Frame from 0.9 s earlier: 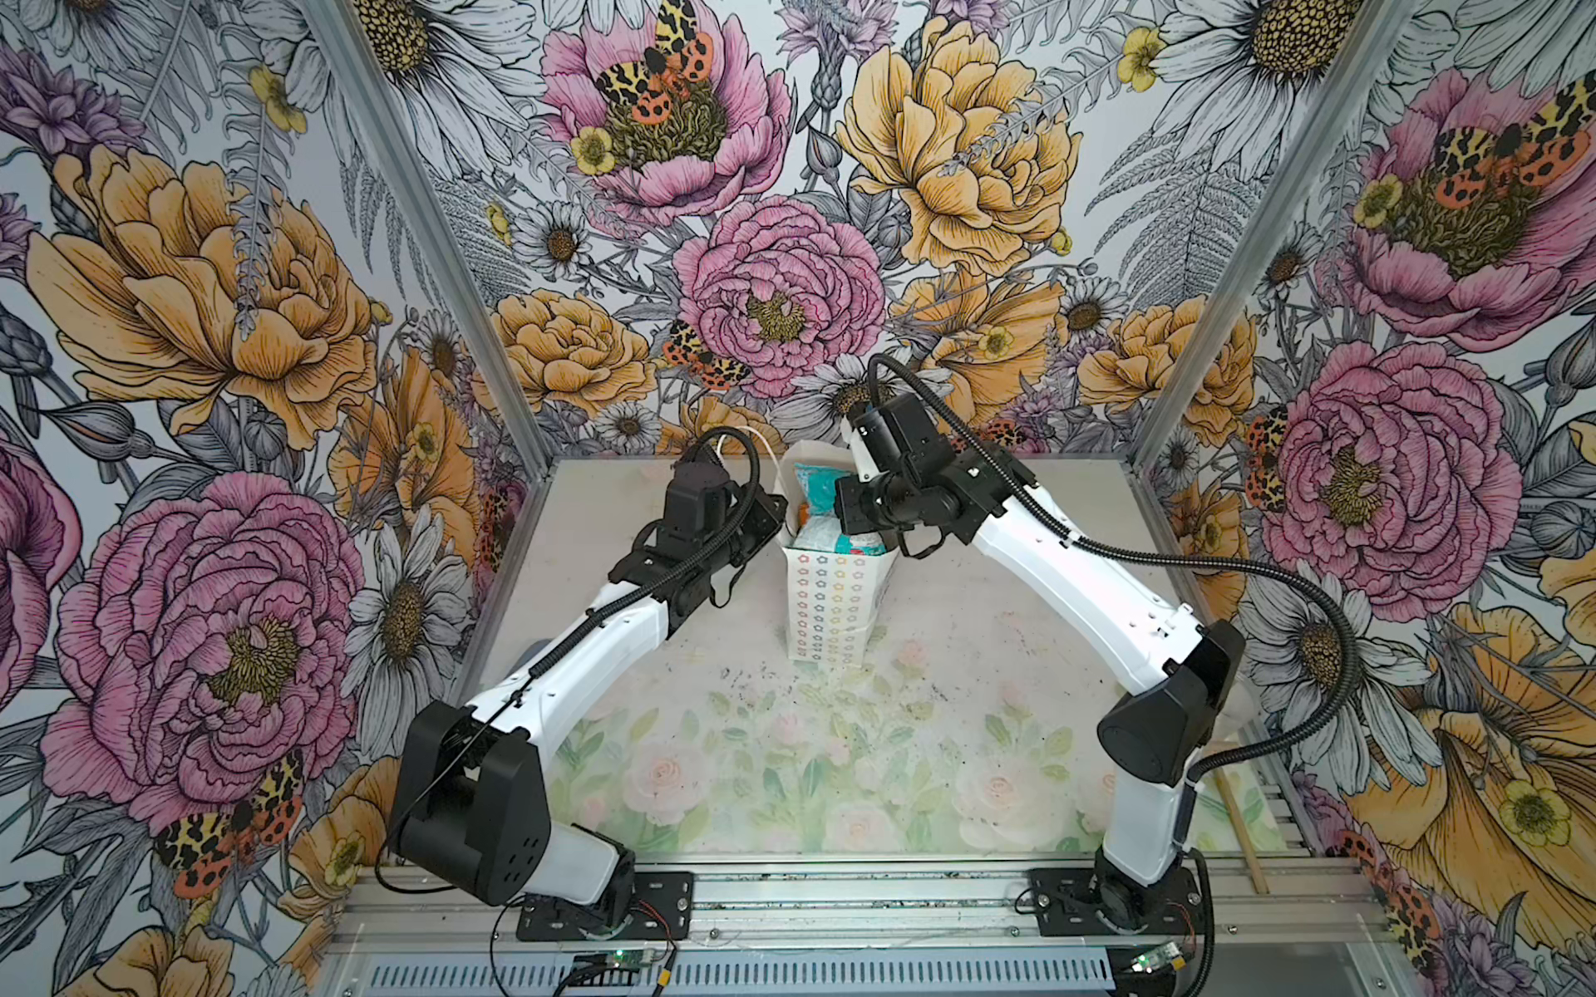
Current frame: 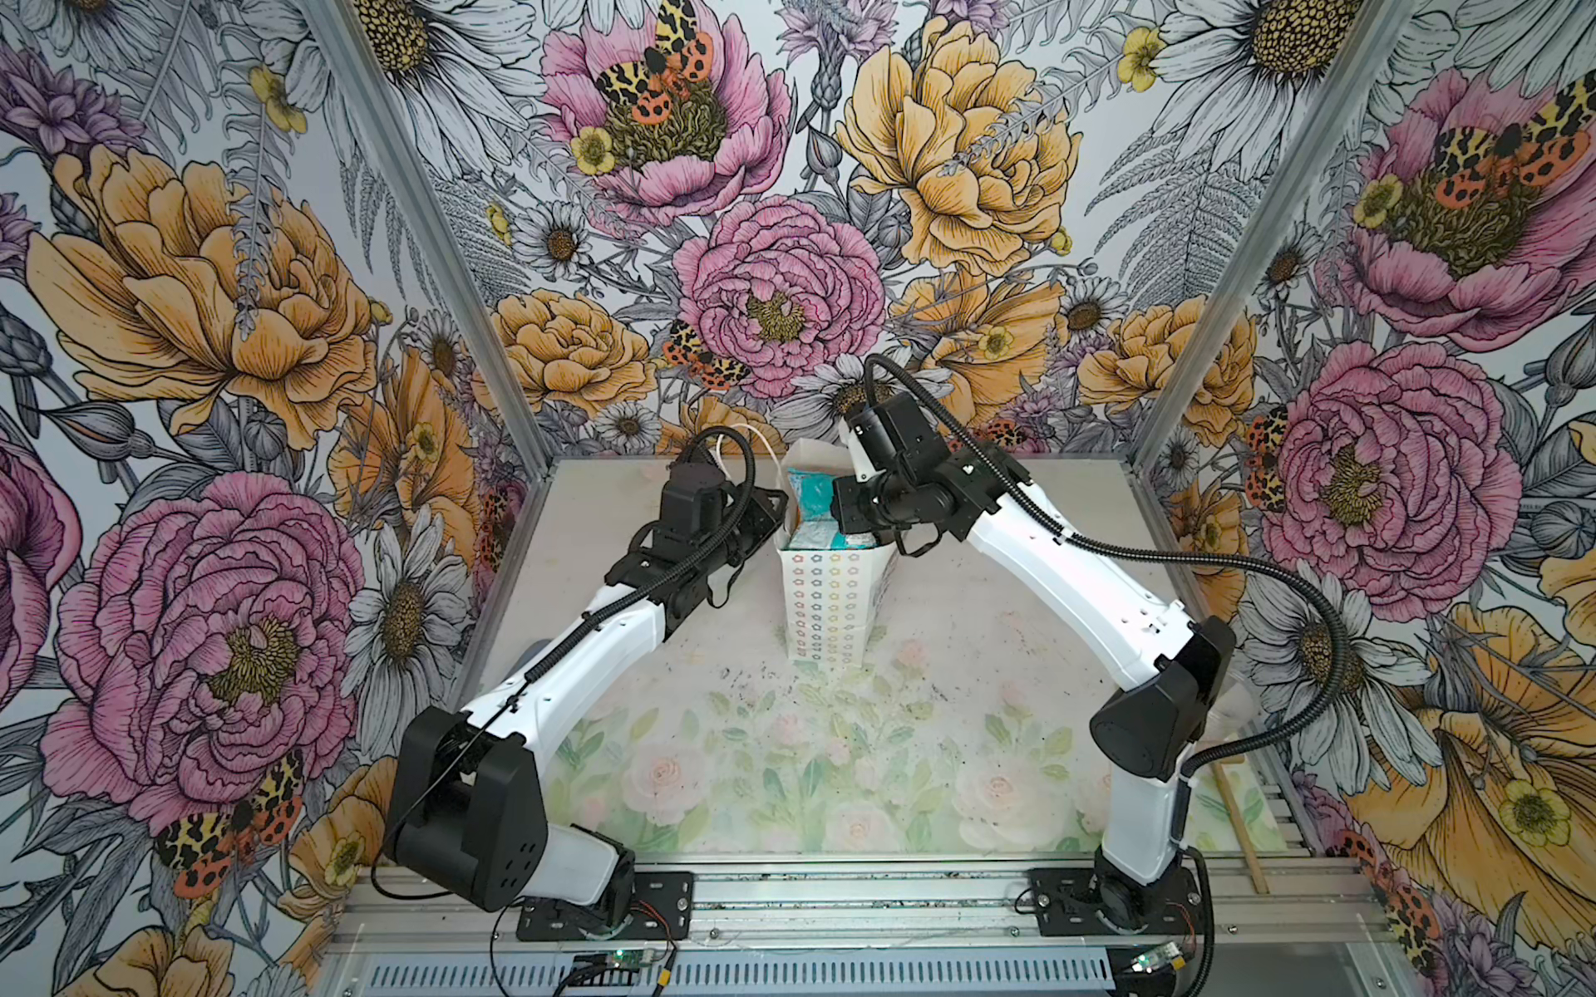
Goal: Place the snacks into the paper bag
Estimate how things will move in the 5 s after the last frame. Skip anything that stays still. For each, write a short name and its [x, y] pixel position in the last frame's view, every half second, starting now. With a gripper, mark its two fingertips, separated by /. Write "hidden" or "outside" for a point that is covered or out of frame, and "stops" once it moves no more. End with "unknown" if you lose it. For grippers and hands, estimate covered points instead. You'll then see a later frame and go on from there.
robot's left gripper: [778, 504]/[785, 495] [774, 498]/[782, 489] [760, 497]/[769, 487] [717, 500]/[730, 486] [645, 527]/[676, 493] [611, 571]/[654, 530] [583, 589]/[641, 561] [560, 600]/[622, 575] [561, 607]/[626, 587] [565, 601]/[629, 584] [581, 597]/[643, 583]
robot's right gripper: [832, 510]/[851, 507] [829, 508]/[854, 505] [823, 510]/[853, 505] [831, 487]/[875, 473] [967, 563]/[1025, 531] [1037, 566]/[1111, 552] [1053, 587]/[1121, 592] [1042, 579]/[1106, 585] [1054, 576]/[1117, 587] stops

